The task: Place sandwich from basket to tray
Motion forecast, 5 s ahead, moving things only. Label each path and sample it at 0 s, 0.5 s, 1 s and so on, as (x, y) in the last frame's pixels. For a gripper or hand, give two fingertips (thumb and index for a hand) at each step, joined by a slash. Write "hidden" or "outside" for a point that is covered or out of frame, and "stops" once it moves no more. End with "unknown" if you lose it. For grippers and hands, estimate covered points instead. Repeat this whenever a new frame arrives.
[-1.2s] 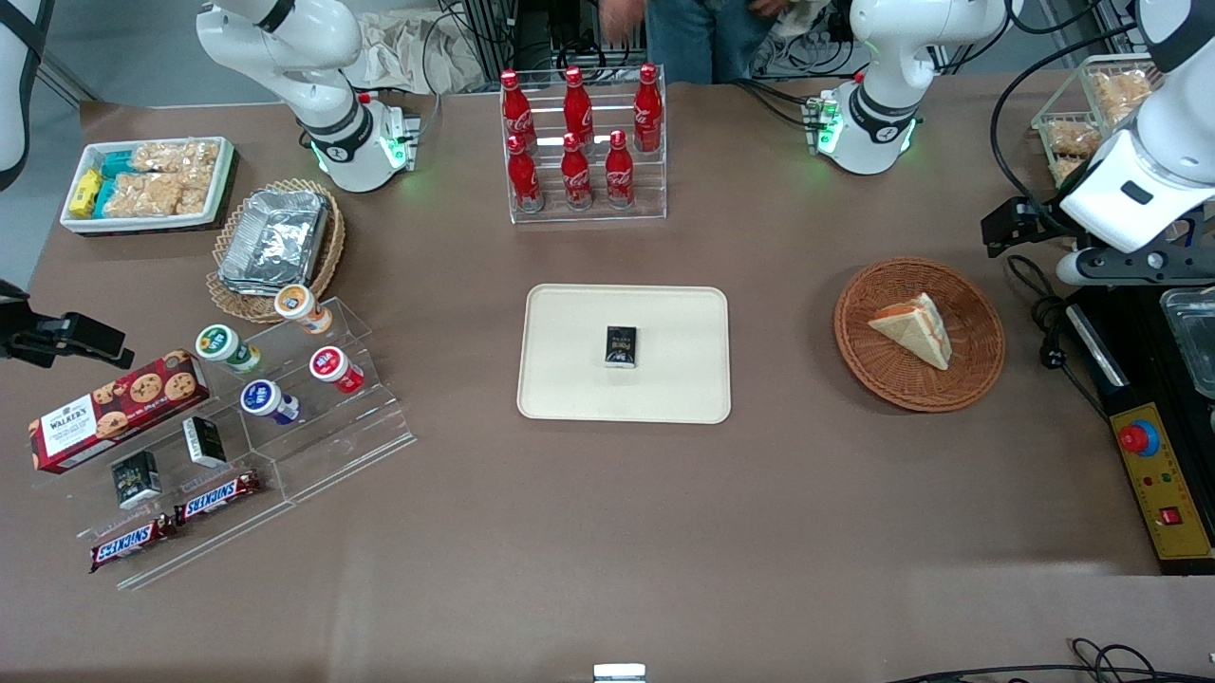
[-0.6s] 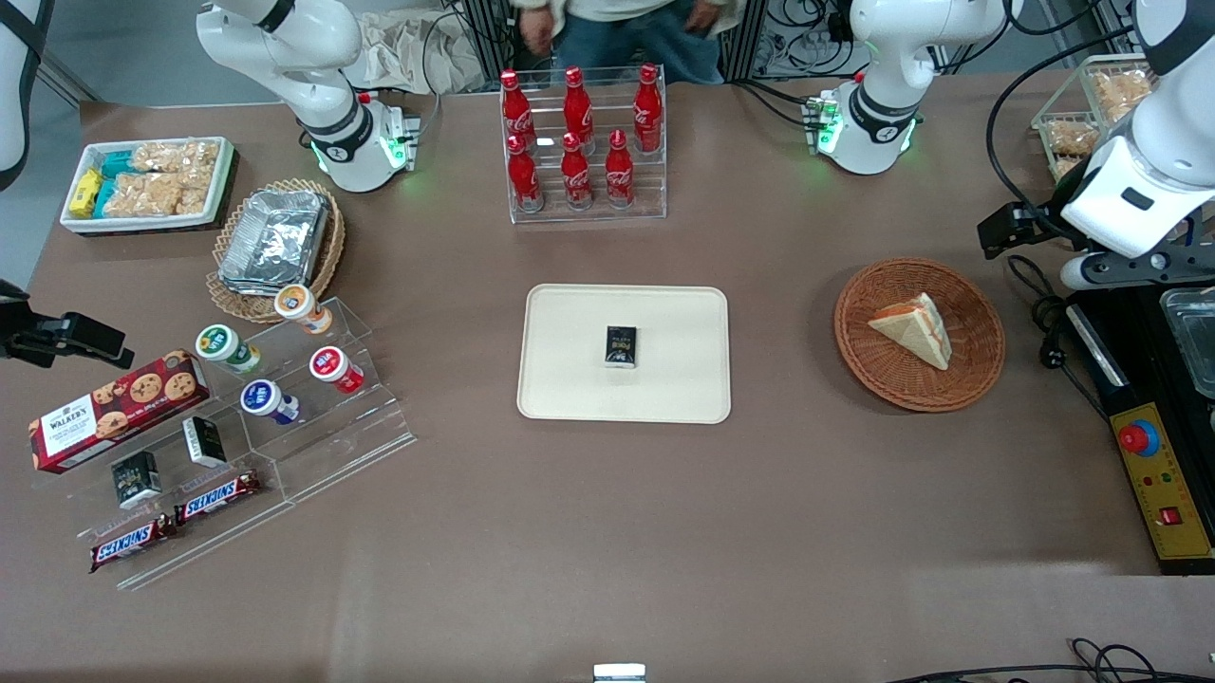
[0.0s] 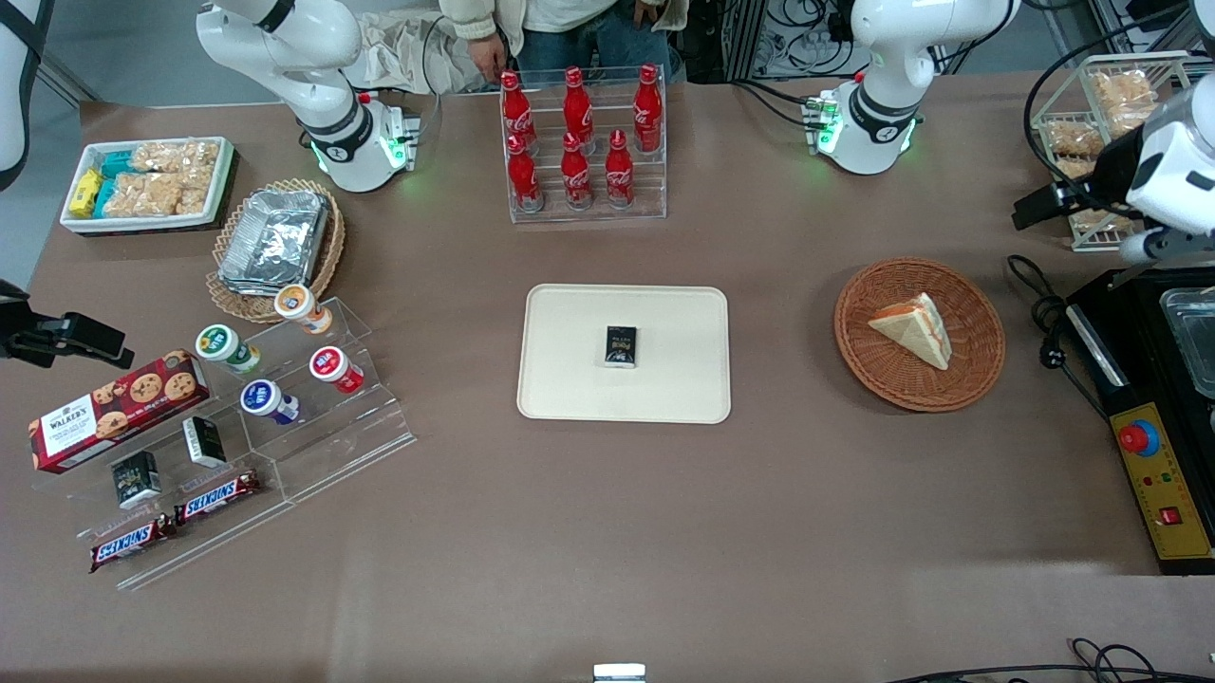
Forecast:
human hand on the left: (501, 68)/(492, 80) (513, 67)/(504, 80) (524, 60)/(516, 73) (517, 64)/(510, 77) (506, 70)/(499, 83) (495, 74)/(489, 87) (487, 72)/(481, 85) stops
human hand on the right: (634, 11)/(640, 23) (639, 16)/(643, 28) (635, 20)/(639, 32) (624, 22)/(627, 33) (613, 22)/(615, 34) (602, 23)/(604, 35) stops
gripper: (1017, 226)/(1086, 208) (985, 214)/(1037, 180) (968, 237)/(1014, 200) (951, 263)/(992, 228) (940, 298)/(972, 259) (921, 318)/(950, 279) (913, 323)/(940, 285) (906, 320)/(932, 282) (903, 327)/(928, 290) (904, 323)/(917, 305) (921, 313)/(932, 302)

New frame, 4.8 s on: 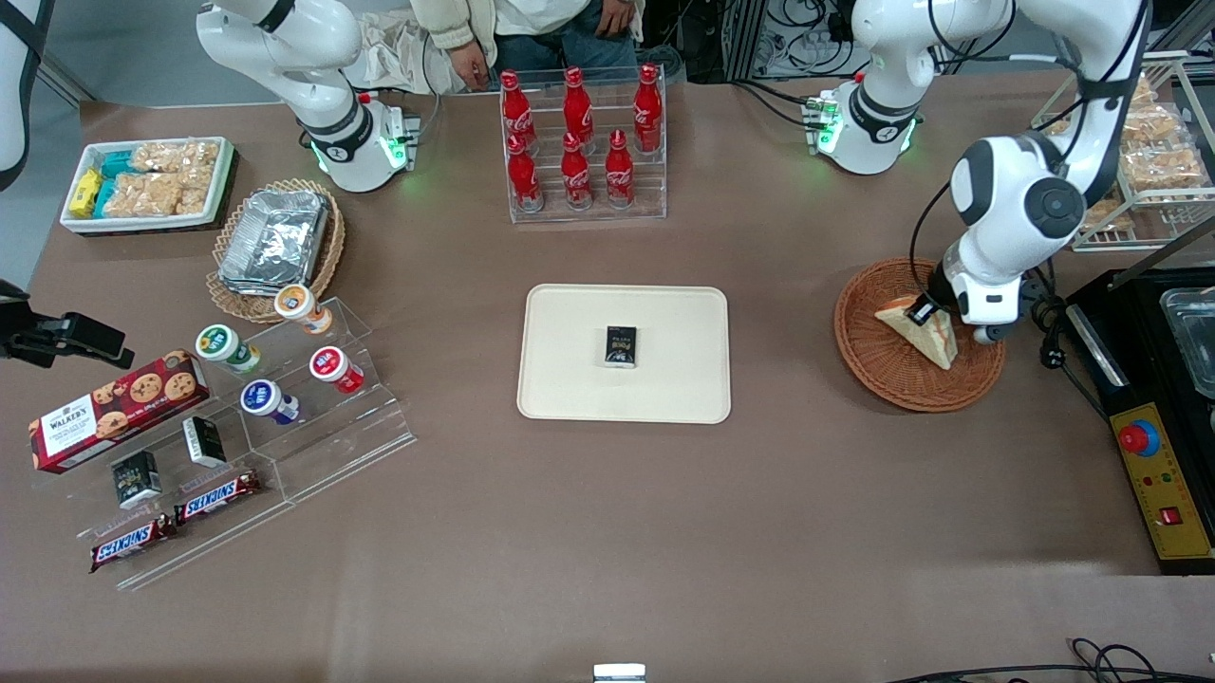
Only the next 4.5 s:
triangular sandwich: (921, 330) (913, 324) (821, 328) (761, 346) (732, 351) (713, 351) stops
human hand on the left: (488, 74)/(480, 87) (484, 72)/(477, 85) (484, 72)/(477, 85) (500, 66)/(492, 80) (558, 63)/(548, 76) (621, 48)/(612, 60) (579, 53)/(569, 66) (545, 55)/(538, 68) (628, 46)/(619, 59) (678, 40)/(669, 52)
human hand on the right: (600, 25)/(604, 38) (594, 23)/(598, 36) (594, 21)/(598, 32) (607, 8)/(612, 16) outside outside outside (623, 6)/(628, 13) outside outside
gripper: (911, 318)/(922, 306) (904, 301)/(914, 297) (817, 298)/(829, 296) (745, 309)/(757, 309) (729, 320)/(740, 320) (709, 322)/(720, 322) (703, 326)/(714, 327) (697, 327)/(734, 329) (697, 328)/(756, 325) (816, 330)/(887, 328)

